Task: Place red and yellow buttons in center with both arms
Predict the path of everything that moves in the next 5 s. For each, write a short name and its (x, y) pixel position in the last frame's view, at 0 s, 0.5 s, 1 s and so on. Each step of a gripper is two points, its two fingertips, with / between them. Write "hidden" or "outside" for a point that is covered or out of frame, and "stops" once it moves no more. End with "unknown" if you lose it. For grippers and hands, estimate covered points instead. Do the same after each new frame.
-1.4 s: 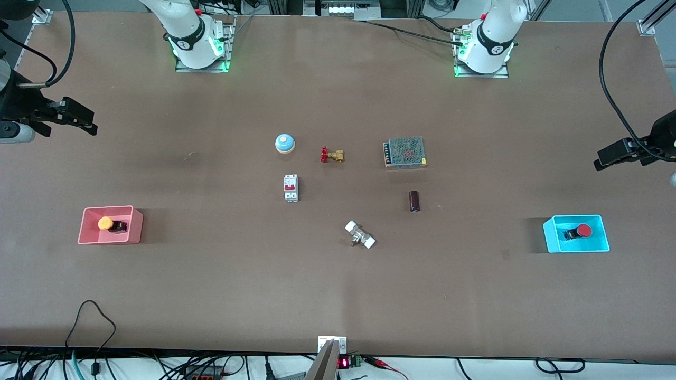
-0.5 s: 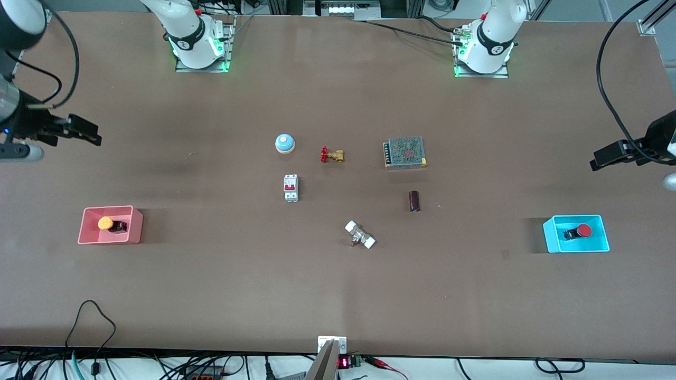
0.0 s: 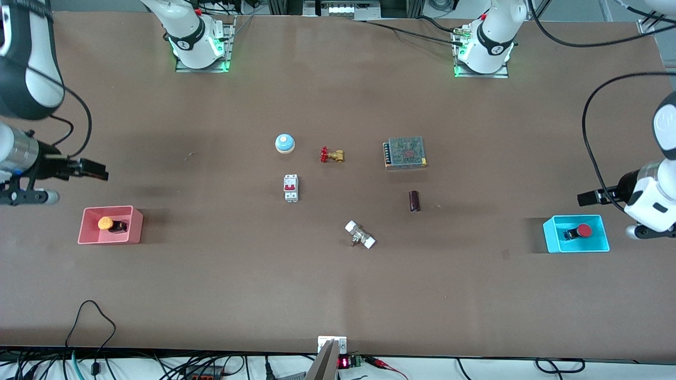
red push button: (578, 232) (578, 232) (578, 232) (578, 232) (578, 232) (578, 232) (578, 232) (589, 231) (602, 230) (564, 214) (515, 208)
robot's left gripper: (580, 202)/(619, 196) (582, 229)/(616, 225) (576, 243)/(608, 240) (574, 244)/(606, 243) (565, 239)/(595, 238) (562, 235)/(589, 235) (565, 234)/(584, 234) (568, 233)/(581, 233) (586, 234)/(601, 235) (567, 213)/(582, 214) (493, 207)/(506, 208)
robot's right gripper: (69, 177)/(105, 177) (62, 212)/(97, 211) (69, 225)/(103, 224) (84, 225)/(116, 224) (82, 226)/(114, 223) (90, 221)/(120, 218) (89, 224)/(119, 220) (91, 226)/(121, 222) stops

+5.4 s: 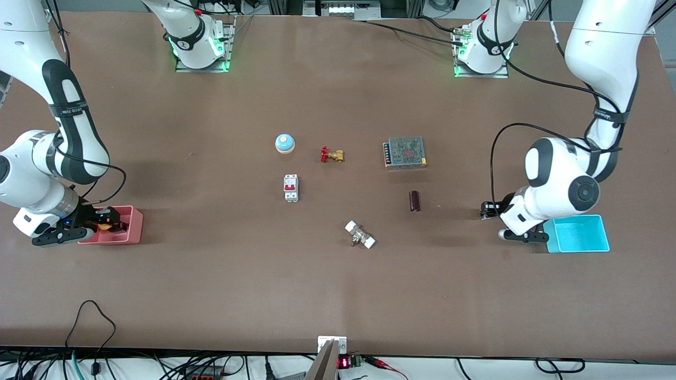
yellow push button: (112, 225) (112, 225) (103, 220) (106, 202) (152, 187) (200, 194) (216, 199) (220, 203) stops
robot's left gripper: (482, 211)/(495, 212) (477, 209)/(490, 210) (483, 213)/(511, 216) (539, 215)/(572, 215) (572, 203)/(610, 203) (567, 199)/(605, 199) (571, 189)/(610, 188) (584, 169)/(624, 167) (595, 170)/(634, 167) (592, 165)/(632, 162) (587, 159)/(627, 156)
robot's right gripper: (96, 230)/(118, 226) (101, 230)/(115, 227) (98, 230)/(111, 227) (71, 200)/(86, 197) (155, 195)/(169, 193) (193, 202)/(207, 202) (207, 205)/(220, 205) (210, 207)/(222, 207) (210, 207)/(223, 207) (209, 207)/(225, 207) (188, 209)/(219, 209)

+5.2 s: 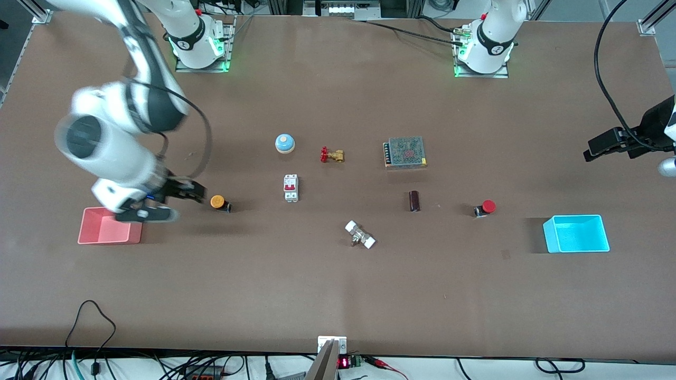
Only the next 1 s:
robot's right gripper: (166, 201)/(199, 200) (59, 149)/(100, 153) (49, 144)/(89, 147)

